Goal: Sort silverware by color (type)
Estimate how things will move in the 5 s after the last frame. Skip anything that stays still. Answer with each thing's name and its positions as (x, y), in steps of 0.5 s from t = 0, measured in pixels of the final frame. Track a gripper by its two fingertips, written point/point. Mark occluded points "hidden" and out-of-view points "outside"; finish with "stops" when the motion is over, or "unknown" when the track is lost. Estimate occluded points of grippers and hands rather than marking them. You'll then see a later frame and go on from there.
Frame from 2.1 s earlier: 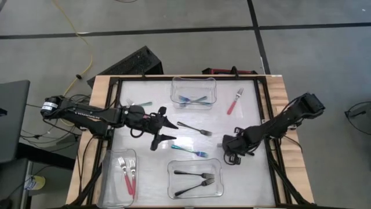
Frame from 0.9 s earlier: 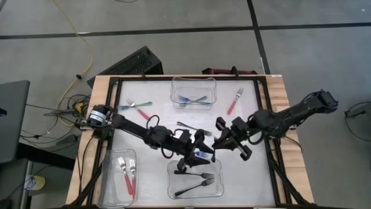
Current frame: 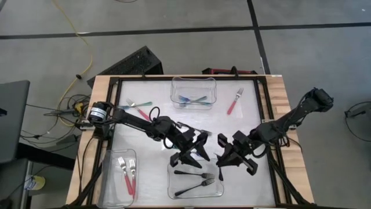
black metal fork: (220, 167) (211, 157) (207, 151) (207, 151) (204, 148) (194, 145) (194, 162) (196, 169) (196, 172) (196, 175) (196, 179)
robot's left gripper: (209, 161)/(202, 166) (212, 158)/(206, 164) (212, 157)/(208, 162) (211, 159)/(211, 159) (209, 157)/(209, 157) (192, 148)/(192, 148) (186, 172)/(186, 172) (189, 179)/(189, 179) (188, 178)/(188, 178) (189, 182)/(189, 183) (191, 178)/(190, 182)
robot's right gripper: (218, 165)/(217, 164) (210, 153)/(209, 153) (206, 146)/(205, 145) (206, 147)/(205, 146) (207, 148)/(203, 141) (227, 142)/(223, 133) (222, 139)/(220, 130) (223, 141)/(220, 132) (228, 147)/(226, 138) stops

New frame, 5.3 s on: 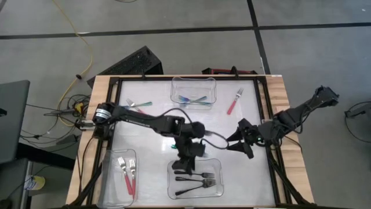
iridescent blue fork: (190, 151) (190, 151) (190, 151) (190, 150) (194, 140) (197, 110) (194, 84) (210, 77) (220, 76) (219, 82) (210, 84)
robot's left gripper: (195, 172)/(193, 176) (196, 146)/(194, 151) (194, 148)/(193, 154) (192, 150)/(190, 155) (195, 145)/(195, 145) (204, 106)/(204, 106) (199, 83)/(199, 83) (220, 78)/(220, 78) (222, 80)/(222, 80) (220, 84)/(220, 84) (210, 86)/(210, 86)
robot's right gripper: (226, 149)/(226, 141) (220, 161)/(222, 154) (220, 165)/(220, 158) (230, 155)/(228, 147) (241, 143)/(237, 134) (235, 131)/(232, 122) (225, 121)/(226, 114) (222, 109)/(226, 102) (216, 101)/(221, 94) (204, 102)/(208, 95) (206, 97)/(207, 96)

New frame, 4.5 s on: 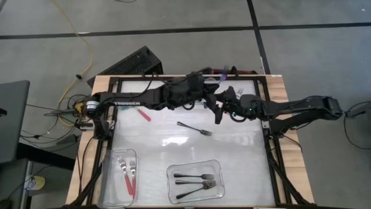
iridescent blue fork: (219, 82) (210, 84) (208, 83) (209, 85) (209, 90) (209, 94) (212, 94) (208, 106) (198, 113) (191, 112) (188, 114)
robot's left gripper: (219, 84)/(219, 84) (210, 86)/(210, 86) (207, 81)/(207, 81) (209, 83)/(209, 83) (210, 85)/(210, 85) (208, 88)/(211, 92) (188, 106)/(189, 115) (200, 113)/(196, 122) (199, 112)/(195, 119) (193, 110)/(188, 117) (189, 114)/(189, 114)
robot's right gripper: (204, 102)/(208, 95) (206, 97)/(206, 96) (205, 101)/(208, 96) (198, 103)/(202, 95) (193, 99)/(196, 94) (199, 100)/(199, 100) (209, 105)/(209, 105) (207, 117)/(207, 117) (196, 125)/(196, 125) (190, 127)/(190, 127) (189, 127)/(189, 127)

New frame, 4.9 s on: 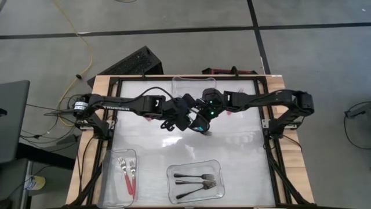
iridescent blue fork: (188, 114) (188, 111) (187, 102) (193, 95) stops
robot's left gripper: (191, 113)/(189, 114) (188, 112)/(188, 112) (181, 106)/(181, 106) (193, 94)/(193, 94) (196, 94)/(196, 95) (194, 88)/(195, 93) (191, 93)/(193, 99) (175, 123)/(175, 131) (155, 129)/(153, 137) (164, 134)/(163, 141) (171, 125)/(170, 130)
robot's right gripper: (189, 126)/(189, 126) (189, 122)/(190, 121) (201, 110)/(202, 108) (226, 100)/(228, 97) (233, 107)/(236, 104) (229, 118)/(232, 114) (227, 130)/(229, 125) (223, 126)/(225, 121) (202, 119)/(205, 115) (206, 123)/(209, 120) (232, 104)/(237, 103)

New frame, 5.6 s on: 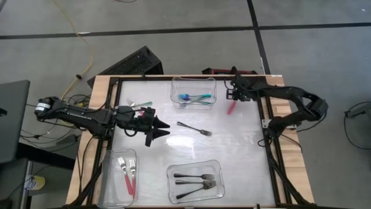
red-handled fork: (235, 102) (237, 101) (239, 101) (241, 100) (241, 100) (241, 101) (242, 101) (243, 101) (236, 101) (214, 105) (192, 112)
robot's left gripper: (170, 128)/(170, 133) (169, 134)/(168, 139) (169, 135)/(168, 141) (168, 136)/(168, 142) (169, 133)/(168, 139) (169, 132)/(169, 136) (169, 133)/(169, 138) (168, 136)/(168, 141) (169, 133)/(168, 140) (170, 128)/(170, 134) (178, 127)/(178, 133)
robot's right gripper: (236, 97)/(241, 97) (234, 103)/(238, 104) (234, 97)/(235, 97) (237, 82)/(237, 82) (237, 102)/(238, 102) (238, 103)/(242, 98) (241, 106)/(242, 104) (245, 101)/(245, 100) (238, 102)/(239, 101) (213, 105)/(213, 105) (191, 113)/(191, 112)

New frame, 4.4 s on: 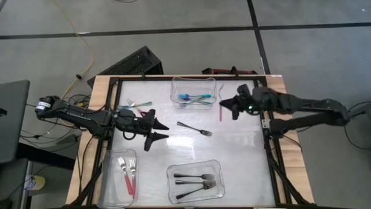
red-handled fork: (221, 103) (195, 110) (188, 116) (182, 122) (177, 125) (164, 128) (164, 127) (163, 126) (162, 126) (163, 125) (163, 122)
robot's left gripper: (170, 130)/(169, 136) (176, 126)/(176, 132) (178, 126)/(178, 135) (175, 113)/(178, 123) (179, 109)/(183, 119) (170, 101)/(176, 110) (166, 121)/(167, 131) (168, 139)/(164, 148) (170, 133)/(168, 143) (167, 136)/(167, 139) (168, 134)/(168, 134)
robot's right gripper: (220, 103)/(221, 102) (194, 112)/(194, 111) (186, 118)/(187, 117) (181, 126)/(182, 125) (178, 128)/(179, 127) (179, 125)/(179, 125) (180, 127)/(180, 127) (184, 132)/(185, 131) stops

